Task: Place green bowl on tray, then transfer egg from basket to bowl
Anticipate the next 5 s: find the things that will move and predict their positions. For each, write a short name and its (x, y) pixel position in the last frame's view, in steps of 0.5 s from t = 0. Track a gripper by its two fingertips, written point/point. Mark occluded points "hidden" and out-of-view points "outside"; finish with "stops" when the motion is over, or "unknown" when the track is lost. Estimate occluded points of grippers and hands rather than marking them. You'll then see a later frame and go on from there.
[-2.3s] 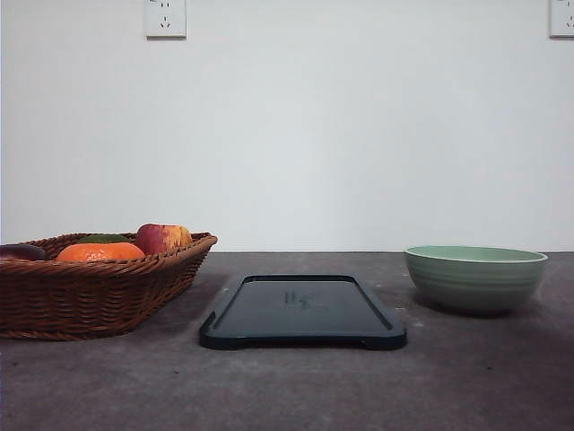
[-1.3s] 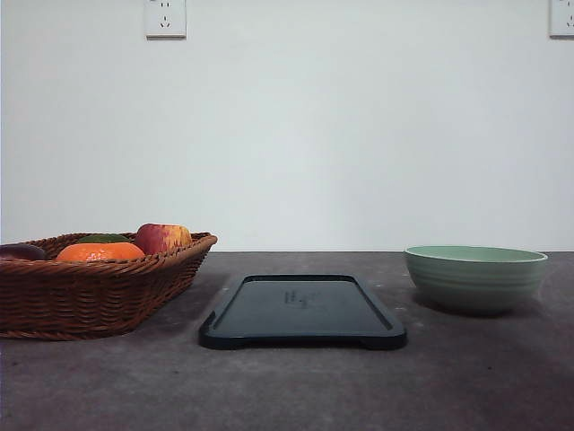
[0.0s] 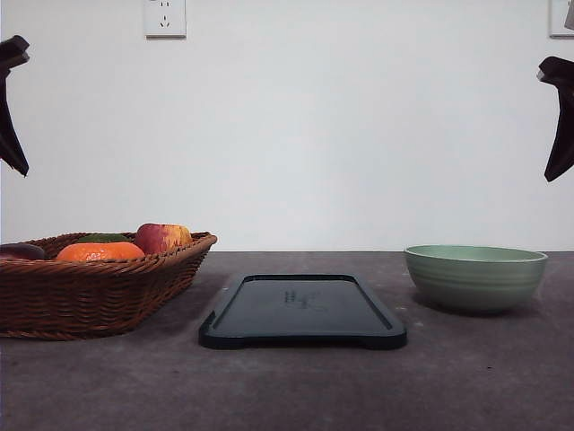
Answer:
green bowl: (475, 278) (475, 278) (475, 278) (480, 277) (418, 234) (351, 207) (321, 243) (296, 275) stops
robot's left gripper: outside/(22, 171) outside/(22, 171) outside/(22, 171) outside/(23, 169) outside/(23, 169) outside/(23, 169) outside/(27, 163) outside/(27, 163) outside/(27, 164) outside/(27, 164) (52, 157)/(80, 144)
robot's right gripper: (554, 183)/outside (548, 180)/outside (526, 233)/(555, 239) (538, 277)/(538, 277) (489, 213)/(489, 213) (363, 210)/(363, 210) (339, 258)/(340, 258) (331, 237)/(348, 241) (350, 184)/(366, 189) (445, 204)/(464, 210) (462, 152)/(481, 159)

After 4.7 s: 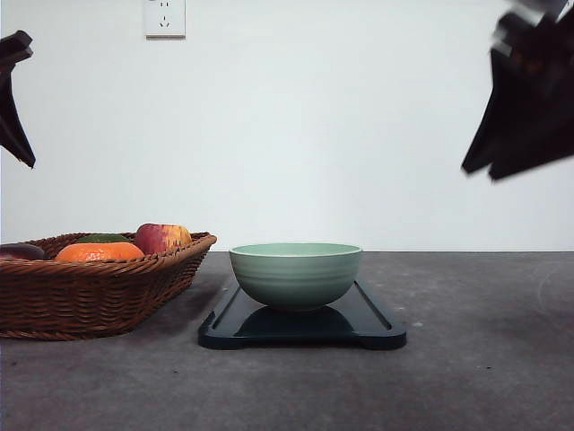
brown egg: hidden hidden hidden hidden hidden hidden hidden hidden hidden (166, 161) (267, 213)
robot's left gripper: outside/(28, 164) (67, 169)/(95, 158) (102, 221)/(136, 216) (98, 267)/(133, 263) (99, 278)/(133, 275) (103, 276)/(136, 273) (97, 278)/(131, 275) (96, 287)/(128, 284) (107, 281)/(120, 280) (178, 164)/(189, 159) (289, 203)/(301, 198)
robot's right gripper: (457, 184)/(475, 190) (462, 152)/(481, 159) (463, 153)/(481, 159) stops

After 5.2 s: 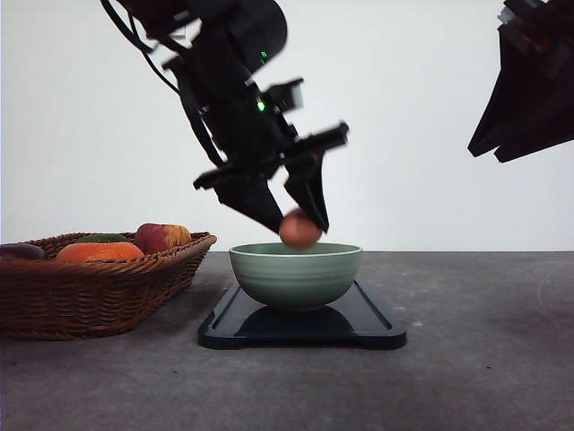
brown egg: (300, 230) (297, 262) hidden hidden hidden hidden hidden hidden hidden hidden hidden
robot's left gripper: (308, 232)/(320, 229) (303, 283)/(323, 282) (292, 291)/(332, 289) (291, 227)/(334, 221) (218, 192)/(261, 183) (29, 216)/(81, 201) outside/(1, 179) outside outside outside outside
robot's right gripper: (466, 155)/(485, 160) (467, 156)/(486, 162) (467, 156)/(486, 162) (472, 164)/(491, 169) (479, 172)/(498, 178) (479, 172)/(498, 178) (488, 176)/(492, 178) (482, 168)/(483, 169) stops

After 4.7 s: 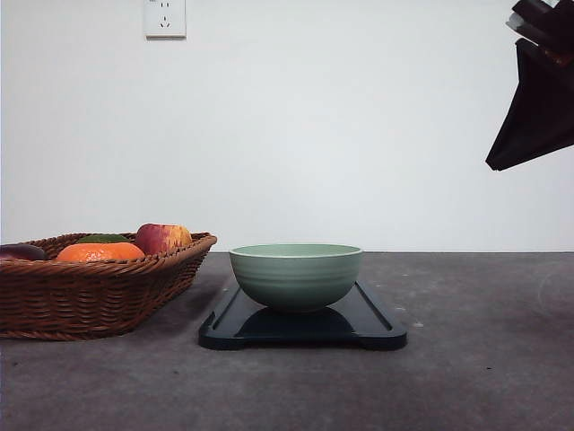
robot's right gripper: (482, 168)/(483, 169) (482, 168)/(483, 169) (500, 144)/(502, 144) outside outside stops

